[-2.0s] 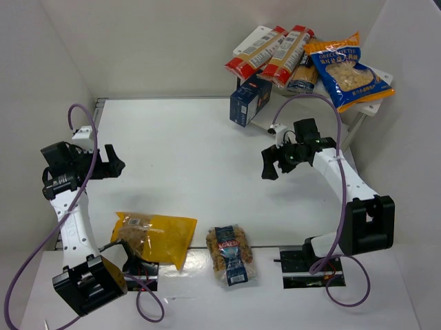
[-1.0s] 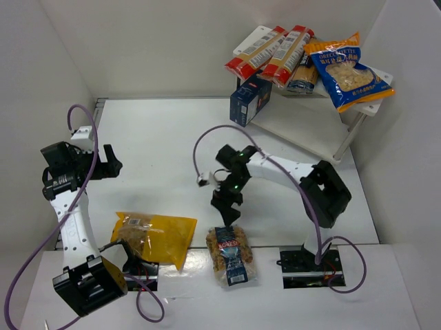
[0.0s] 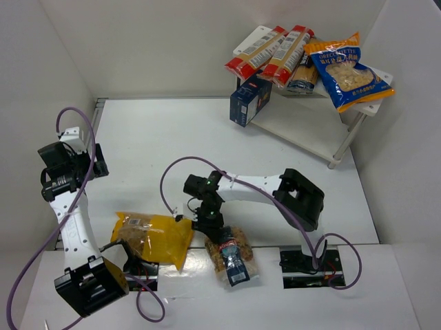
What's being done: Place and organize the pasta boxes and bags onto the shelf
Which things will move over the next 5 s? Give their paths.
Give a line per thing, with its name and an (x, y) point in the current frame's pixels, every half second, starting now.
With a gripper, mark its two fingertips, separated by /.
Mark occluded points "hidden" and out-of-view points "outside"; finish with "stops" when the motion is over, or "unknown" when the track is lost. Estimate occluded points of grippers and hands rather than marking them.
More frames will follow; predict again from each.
clear pasta bag with dark blue label: (232, 256) (220, 225) (217, 172) (215, 173) (215, 173) (215, 173) (214, 173) (211, 172) (201, 167) (216, 171) (238, 178)
robot's left gripper: (78, 170)/(105, 164) (79, 170)/(105, 164) (80, 169)/(106, 164) (81, 168)/(107, 163) (85, 166)/(111, 162) stops
robot's right gripper: (215, 241)/(214, 237) (210, 210)/(210, 208) (220, 149)/(223, 147) (209, 162)/(224, 150) (235, 175)/(235, 151) (237, 183)/(231, 161) (233, 184)/(225, 163) (227, 179)/(220, 158) (217, 170)/(215, 164) (215, 174)/(216, 165) (235, 150)/(235, 150)

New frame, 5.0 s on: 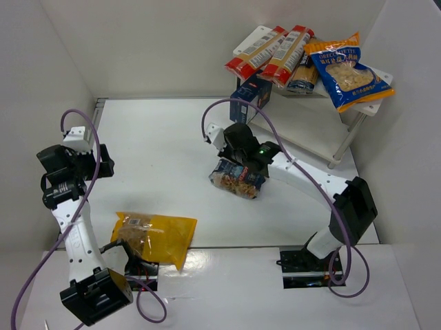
clear pasta bag with dark blue label: (238, 178) (237, 179) (240, 175) (241, 171) (239, 167) (232, 160) (232, 170) (239, 161) (256, 148) (278, 142) (299, 139)
robot's right gripper: (235, 150)/(235, 150) (230, 190)/(239, 168) (235, 198)/(242, 176) (241, 188)/(248, 167) (238, 184)/(244, 164) (230, 167)/(234, 157) (228, 180)/(231, 169) (239, 172)/(239, 162) (252, 157)/(252, 148) (271, 148)/(276, 140) (291, 146)/(297, 140)

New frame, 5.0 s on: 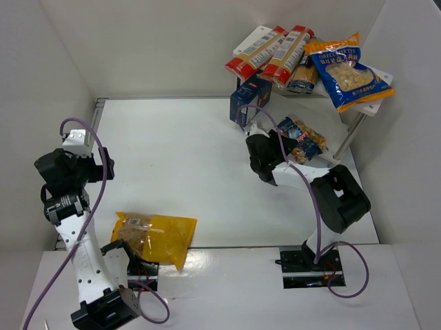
clear pasta bag with dark blue label: (300, 138) (311, 133) (317, 129) (319, 131) (321, 131) (322, 132) (322, 134) (320, 136) (319, 136) stops
robot's right gripper: (291, 146)/(297, 140) (302, 140)/(309, 134) (308, 134)/(315, 129) (310, 136)/(317, 131) (312, 134)/(320, 130) (314, 138)/(324, 132) (312, 143)/(329, 134) (308, 144)/(324, 134) (306, 142)/(322, 132) (298, 137)/(315, 127) (287, 134)/(304, 124)

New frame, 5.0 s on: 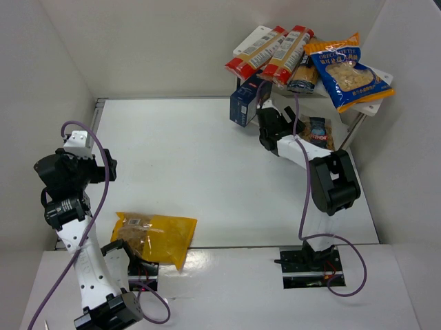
clear pasta bag with dark blue label: (316, 136) (316, 135) (316, 135) (316, 135) (316, 135) (320, 137) (324, 138) stops
robot's right gripper: (287, 134)/(304, 124) (289, 134)/(289, 134) (289, 128)/(289, 128) (303, 125)/(303, 125) (306, 123)/(306, 123) (312, 123)/(312, 123) (319, 122)/(319, 122) (306, 124)/(306, 124) (268, 146)/(268, 146) (248, 195)/(254, 179) (243, 201)/(253, 182)

